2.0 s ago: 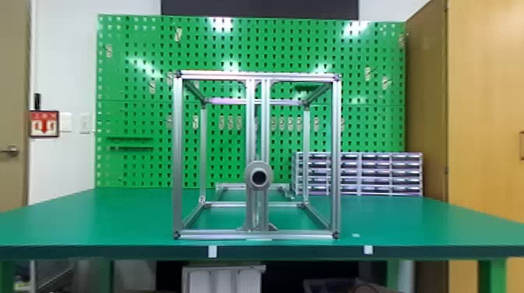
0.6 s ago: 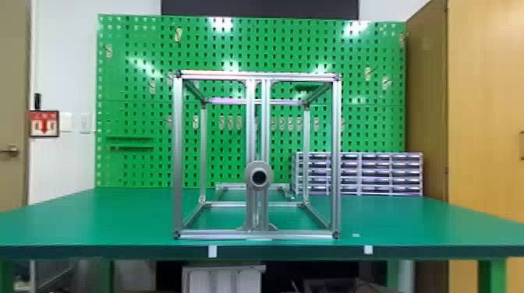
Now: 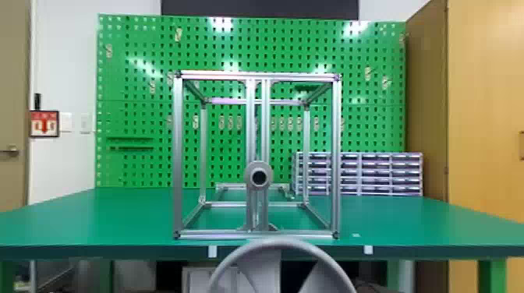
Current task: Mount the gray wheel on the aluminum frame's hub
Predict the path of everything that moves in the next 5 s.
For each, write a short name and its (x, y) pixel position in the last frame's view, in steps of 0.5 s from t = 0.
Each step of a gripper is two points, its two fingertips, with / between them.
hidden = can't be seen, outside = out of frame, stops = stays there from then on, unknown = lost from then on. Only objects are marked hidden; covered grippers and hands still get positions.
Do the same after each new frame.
gray five-spoke wheel: (281, 291) (273, 276) (259, 242) (261, 214) (260, 196) (254, 187) (251, 187) (252, 186) (253, 187) (253, 189) (251, 191)
robot's left gripper: outside outside outside outside outside outside outside outside outside (144, 276)/(190, 271) (167, 242)/(208, 233)
robot's right gripper: outside (343, 281)/(349, 282) (329, 249)/(336, 250) (332, 229)/(338, 231) (330, 210)/(336, 212) (323, 203)/(329, 205) (321, 203)/(327, 205) (322, 202)/(328, 204) (323, 203)/(329, 205) (322, 205)/(329, 207) (320, 207)/(326, 209)

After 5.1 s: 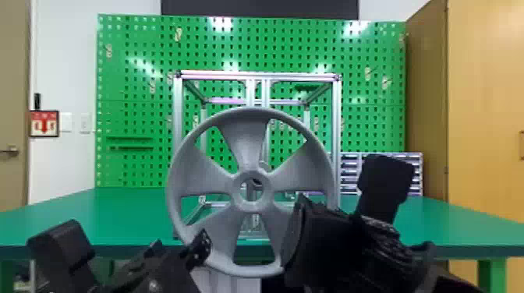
gray five-spoke wheel: (251, 192) (247, 193) (244, 194) (243, 193) (242, 192) (242, 188) (241, 183) (243, 182) (248, 183) (253, 184) (254, 192)
robot's left gripper: (165, 234)/(205, 225) (154, 214)/(192, 203) (159, 208)/(191, 198) (168, 205)/(190, 198) (171, 199)/(187, 194) (171, 194)/(186, 188) (174, 185)/(190, 179) (173, 186)/(190, 181) (170, 190)/(187, 184) (177, 190)/(197, 183) (182, 194)/(205, 186)
robot's right gripper: (319, 207)/(325, 209) (317, 208)/(323, 210) (314, 209)/(320, 211) (312, 208)/(318, 209) (312, 208)/(318, 210) (311, 205)/(317, 206) (309, 202)/(315, 204) (310, 201)/(316, 202) (318, 200)/(324, 201) stops

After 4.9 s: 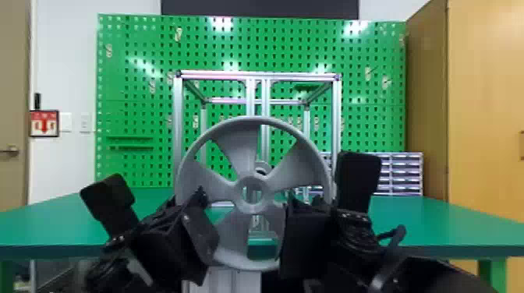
gray five-spoke wheel: (254, 193) (257, 186) (257, 179) (254, 175) (254, 174) (255, 172) (256, 173) (256, 174) (257, 176) stops
robot's right gripper: (318, 198)/(324, 199) (326, 192)/(332, 193) (324, 187)/(330, 188) (318, 185)/(324, 186) (316, 185)/(321, 186) (316, 183)/(321, 185) (314, 187)/(319, 189) (315, 186)/(320, 187) (311, 191)/(316, 193) (313, 190)/(318, 192) (315, 190)/(320, 191)

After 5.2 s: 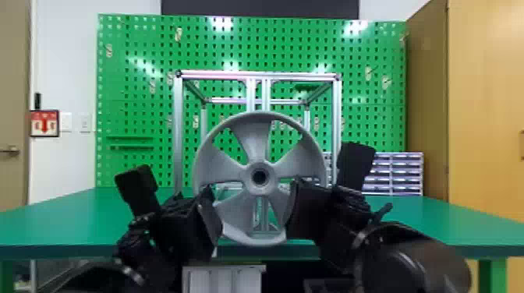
robot's left gripper: (185, 189)/(210, 183) (185, 191)/(209, 185) (185, 192)/(208, 185) (188, 190)/(212, 184) (189, 190)/(212, 184) (188, 191)/(212, 185) (187, 192)/(212, 186) (181, 196)/(217, 188) (175, 190)/(212, 183) (164, 192)/(202, 185) (142, 216)/(185, 212)
robot's right gripper: (315, 190)/(320, 192) (315, 192)/(320, 193) (312, 195)/(316, 196) (312, 195)/(317, 196) (314, 195)/(319, 197) (311, 196)/(319, 199) (299, 196)/(332, 207) (295, 195)/(336, 210) (296, 195)/(338, 210) (307, 200)/(350, 216) (318, 231)/(364, 248)

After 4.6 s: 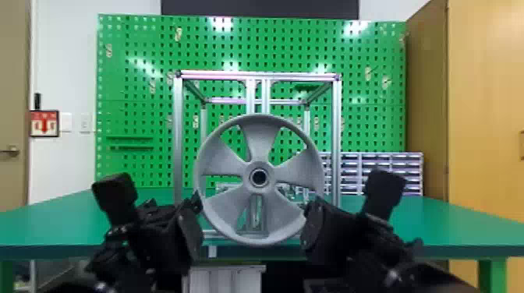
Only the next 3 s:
robot's left gripper: (159, 195)/(199, 189) (139, 222)/(182, 219) (123, 256)/(169, 255) outside outside outside outside
robot's right gripper: (309, 206)/(353, 222) (321, 240)/(367, 256) (335, 286)/outside outside outside outside outside

